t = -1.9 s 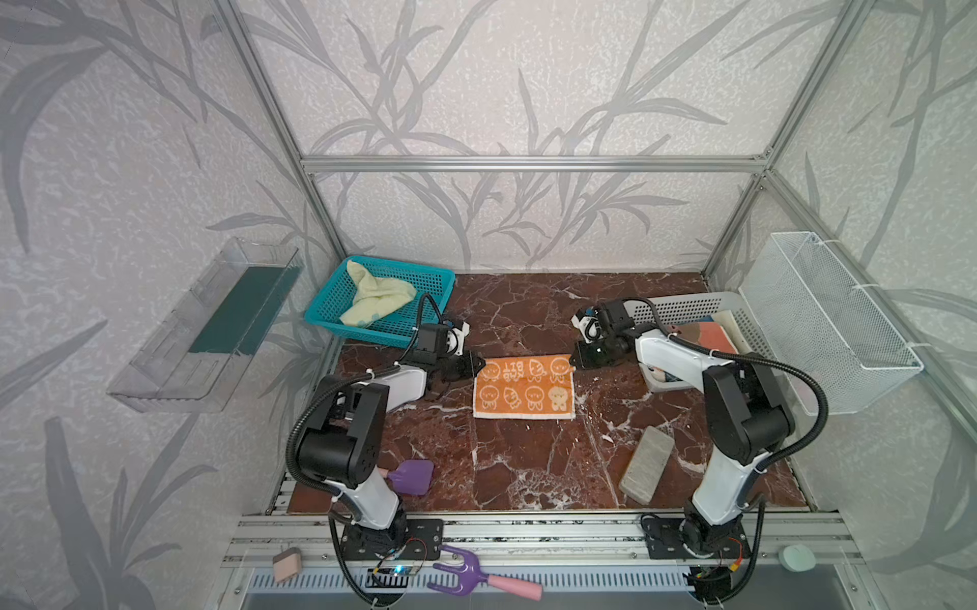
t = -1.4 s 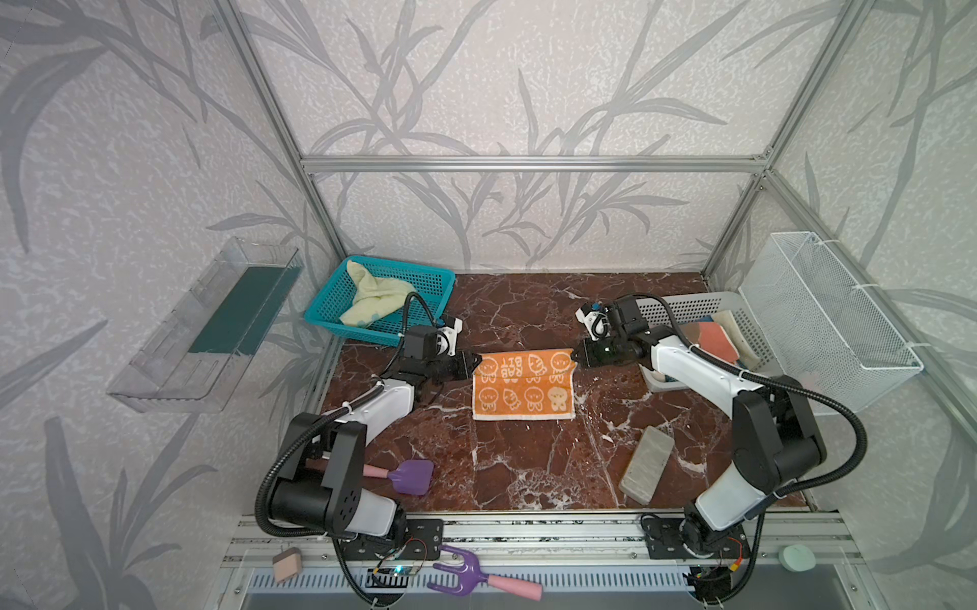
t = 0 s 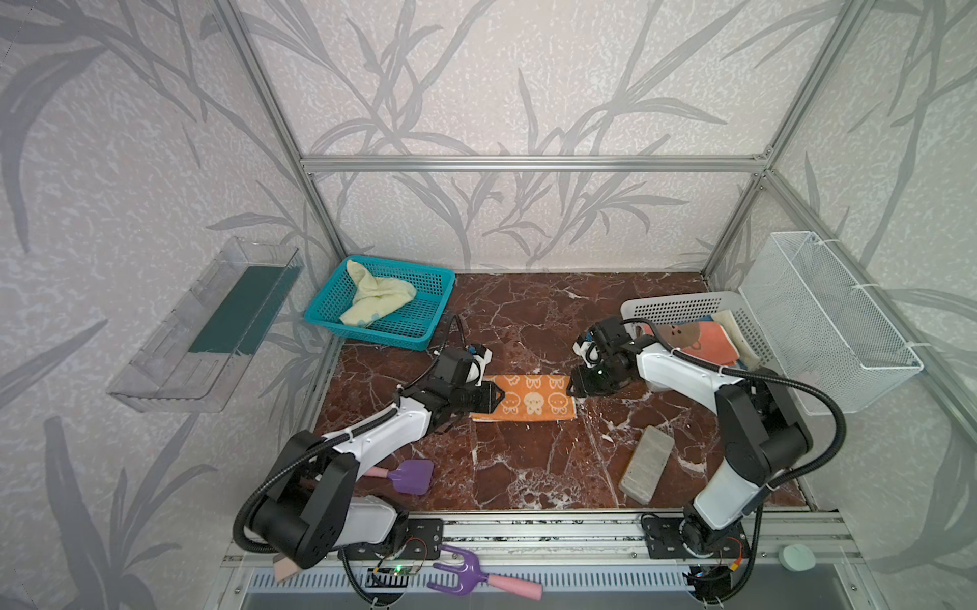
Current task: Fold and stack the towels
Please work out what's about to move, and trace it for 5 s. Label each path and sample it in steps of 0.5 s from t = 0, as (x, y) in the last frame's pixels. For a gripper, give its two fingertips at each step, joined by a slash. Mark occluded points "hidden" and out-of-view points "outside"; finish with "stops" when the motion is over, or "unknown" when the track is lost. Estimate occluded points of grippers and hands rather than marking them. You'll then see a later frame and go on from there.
orange patterned towel: (524, 398) (535, 396) (566, 371) (613, 352) (605, 345) (590, 336) (614, 340) (631, 351) (646, 360) stops
white plastic basket: (701, 340) (701, 340) (701, 340) (701, 340) (667, 346) (645, 349) stops
robot's left gripper: (496, 394)/(503, 395) (528, 409)/(535, 410) (522, 405)/(529, 406) (513, 411)/(520, 413) (504, 422)/(511, 424) (502, 422)/(510, 424) (511, 417)/(518, 418) (512, 416)/(520, 418) (503, 359)/(513, 361) (399, 283)/(425, 280) (387, 291)/(410, 284)
robot's right gripper: (567, 394)/(583, 394) (549, 400)/(558, 401) (566, 379)/(567, 378) (677, 345)/(678, 345) (612, 364)/(613, 364) (612, 339)/(613, 338) (653, 343)/(654, 343) (669, 355)/(670, 355) (676, 342)/(703, 344) (588, 338)/(612, 333) (530, 357)/(549, 348)

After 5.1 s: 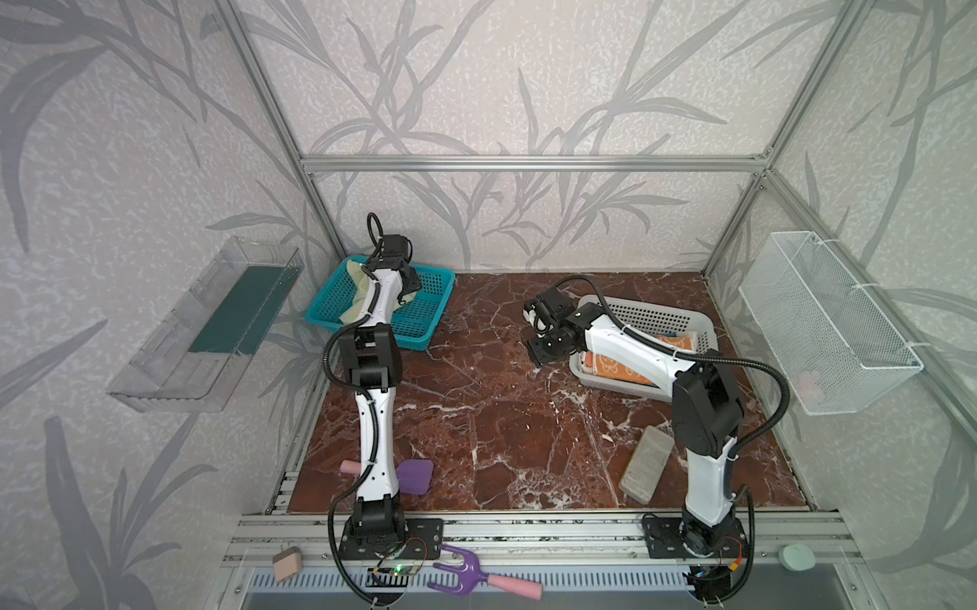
orange patterned towel: (641, 360) (641, 360) (648, 357) (656, 357) stops
yellow and teal towel: (376, 296) (381, 302) (451, 219) (502, 313) (510, 342) (510, 342) (510, 342) (515, 355) (517, 363) stops
robot's left gripper: (387, 293)/(409, 285) (398, 299)/(398, 299) (436, 205)/(436, 205) (450, 314)/(469, 311) (479, 349)/(495, 349) (498, 330)/(512, 332) (498, 343)/(511, 344) (465, 376)/(478, 376) (505, 376)/(521, 381) (525, 367)/(541, 372) (527, 367)/(527, 367)
robot's right gripper: (530, 357)/(550, 348) (529, 366)/(548, 356) (542, 376)/(561, 368) (559, 380)/(579, 373) (553, 376)/(568, 370) (546, 369)/(562, 363) (558, 369)/(559, 369) (561, 379)/(562, 379) (566, 408)/(570, 407) stops

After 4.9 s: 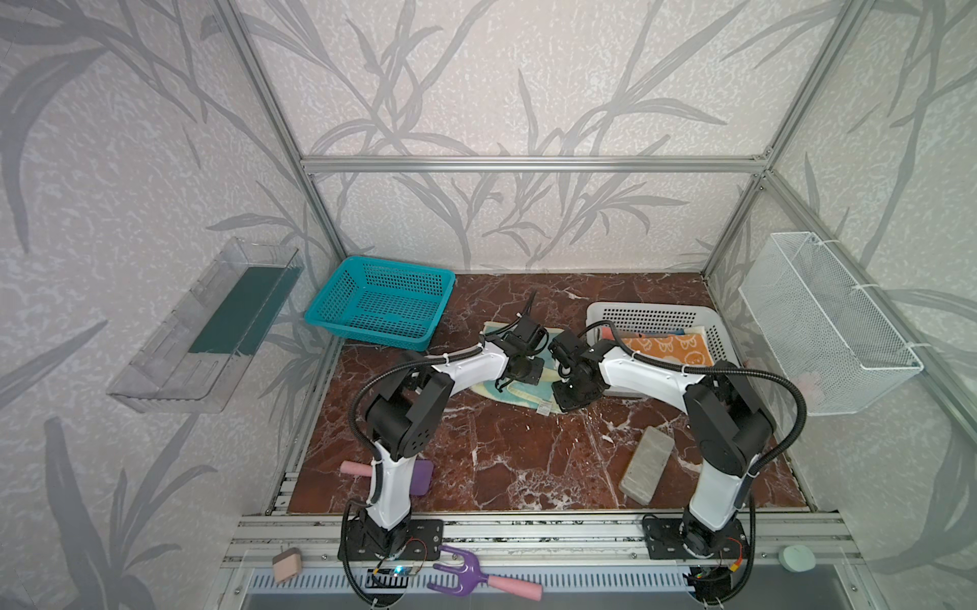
yellow and teal towel: (519, 368) (521, 368) (519, 369) (519, 366) (519, 366) (512, 361) (509, 362) (515, 398) (515, 403) (519, 388) (522, 403)
robot's left gripper: (530, 371)/(530, 371) (479, 359)/(479, 359) (466, 385)/(466, 385) (471, 376)/(471, 376) (468, 378)/(468, 378) (457, 353)/(457, 353) (434, 299)/(434, 299) (447, 290)/(447, 290) (460, 326)/(460, 326) (465, 322)/(465, 322) (473, 382)/(473, 382)
robot's right gripper: (564, 406)/(567, 405) (563, 397)/(569, 395) (535, 420)/(543, 416) (512, 425)/(523, 416) (521, 426)/(527, 420) (534, 403)/(535, 403) (577, 356)/(578, 354) (580, 307)/(581, 306) (539, 306)/(540, 306) (554, 323)/(555, 323) (563, 379)/(564, 379)

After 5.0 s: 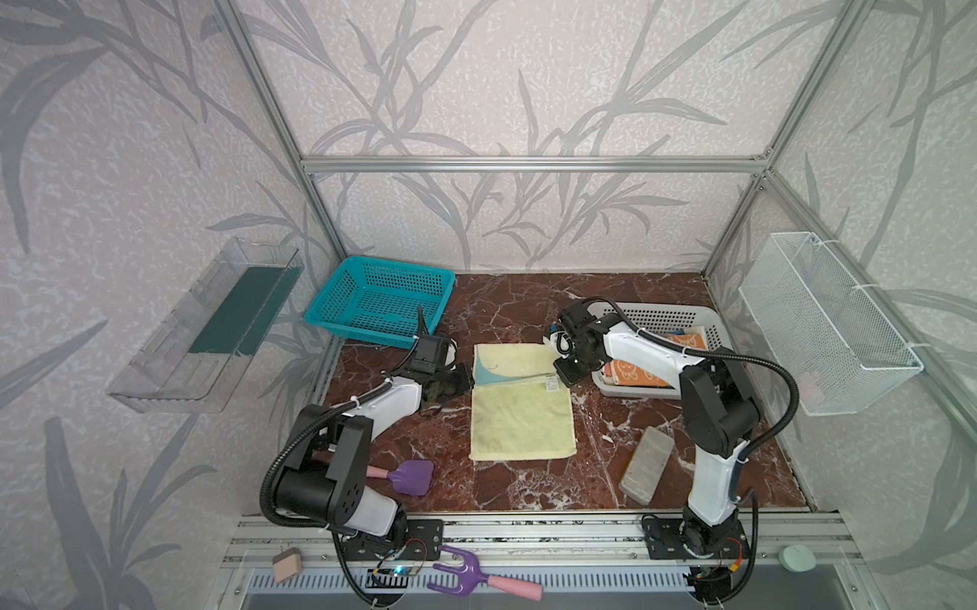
yellow and teal towel: (522, 403) (520, 396) (516, 390) (510, 393) (505, 404) (505, 410) (507, 415) (506, 403) (505, 390) stops
robot's left gripper: (473, 382)/(473, 382) (483, 393)/(483, 393) (476, 377)/(476, 377) (458, 385)/(458, 385) (449, 393)/(449, 393) (453, 427)/(453, 427) (455, 441)/(455, 441) (459, 424)/(459, 424) (453, 405)/(453, 405) (457, 428)/(457, 428) (443, 415)/(451, 411)
robot's right gripper: (563, 379)/(564, 379) (553, 380)/(554, 380) (553, 364)/(554, 364) (546, 364)/(547, 364) (550, 390)/(551, 389) (554, 418)/(554, 417) (559, 439)/(560, 438) (553, 415)/(553, 414) (557, 397)/(557, 397) (558, 428)/(558, 427) (559, 425)/(571, 414)

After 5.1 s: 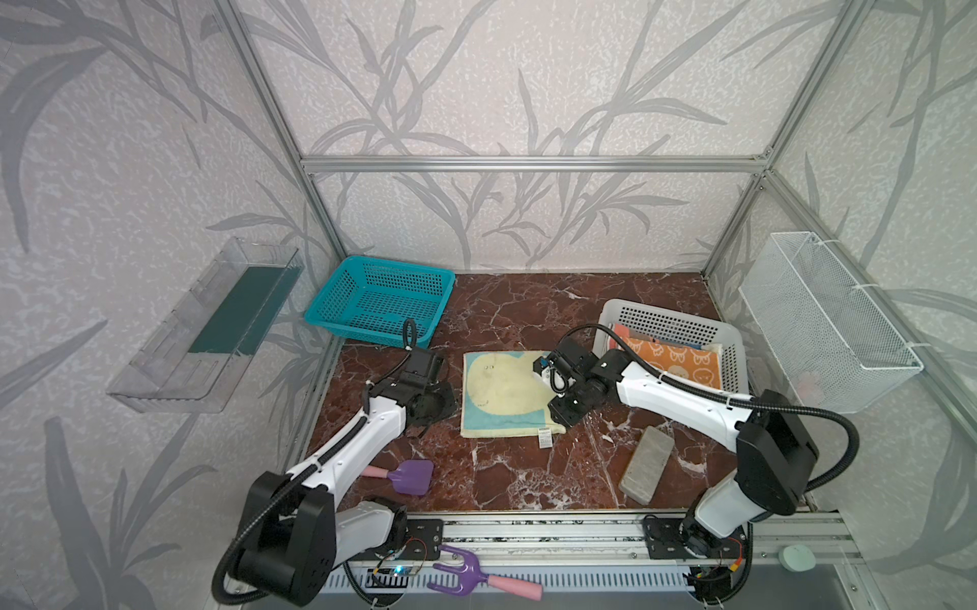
yellow and teal towel: (510, 393) (505, 402) (501, 407) (498, 409) (500, 407) (504, 402) (509, 396) (513, 387) (514, 403) stops
robot's left gripper: (447, 410)/(454, 407) (478, 431)/(484, 430) (458, 387)/(473, 382) (455, 369)/(468, 365) (449, 366)/(465, 362) (463, 363)/(463, 363) (465, 350)/(465, 350) (463, 351)/(463, 351) (466, 386)/(466, 386) (466, 398)/(466, 398) (465, 403)/(465, 403)
robot's right gripper: (553, 420)/(564, 410) (552, 433)/(552, 432) (534, 364)/(541, 360) (538, 370)/(547, 365) (541, 372)/(549, 368) (545, 370)/(545, 369) (547, 352)/(548, 352) (555, 342)/(556, 342) (560, 377)/(561, 377) (563, 396)/(563, 396) (562, 400)/(563, 400)

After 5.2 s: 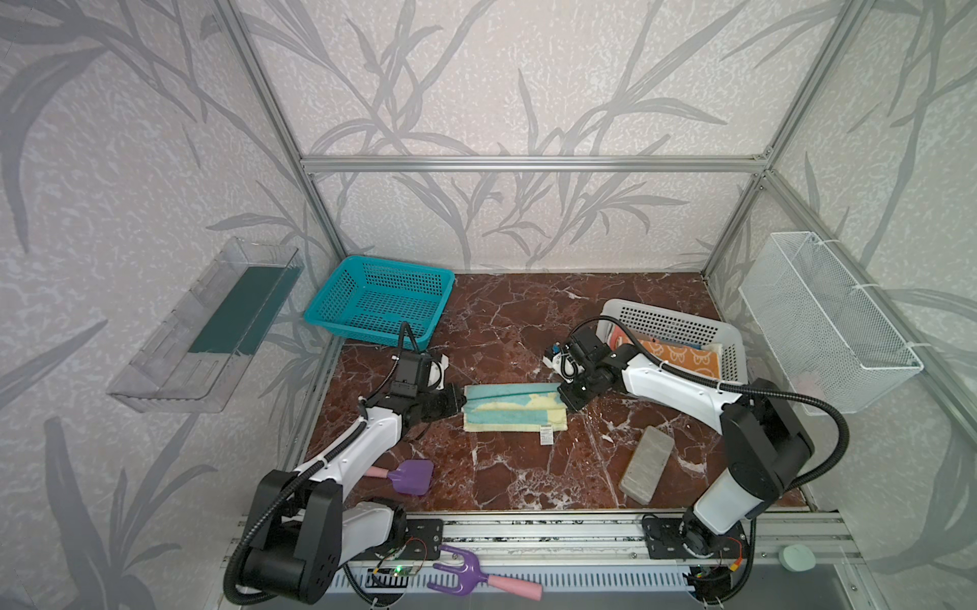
orange patterned towel: (667, 364) (668, 364) (669, 364) (667, 364) (668, 367) (669, 369) (670, 372) (656, 363) (642, 355) (609, 340) (592, 332)
yellow and teal towel: (514, 407) (514, 408) (514, 410) (513, 411) (552, 395) (601, 374) (650, 354) (641, 345) (633, 336) (600, 323) (582, 317)
white plastic basket: (670, 357) (670, 357) (670, 357) (670, 357) (670, 357) (670, 357) (670, 357) (657, 350) (644, 344) (613, 330) (594, 322)
robot's left gripper: (464, 400)/(464, 400) (458, 420)/(465, 417) (459, 405)/(467, 403) (473, 424)/(479, 422) (464, 427)/(471, 424) (456, 412)/(464, 409) (458, 411)/(467, 409) (459, 411)/(468, 409) (463, 406)/(471, 404) (463, 406)/(472, 404) (455, 363)/(469, 362)
robot's right gripper: (564, 399)/(564, 399) (563, 420)/(571, 414) (561, 414)/(571, 408) (546, 415)/(563, 414) (536, 389)/(537, 388) (599, 334)/(600, 334) (681, 357)/(683, 357) (684, 351)/(704, 354) (634, 342)/(651, 343) (569, 311)/(583, 308) (591, 298)/(610, 291)

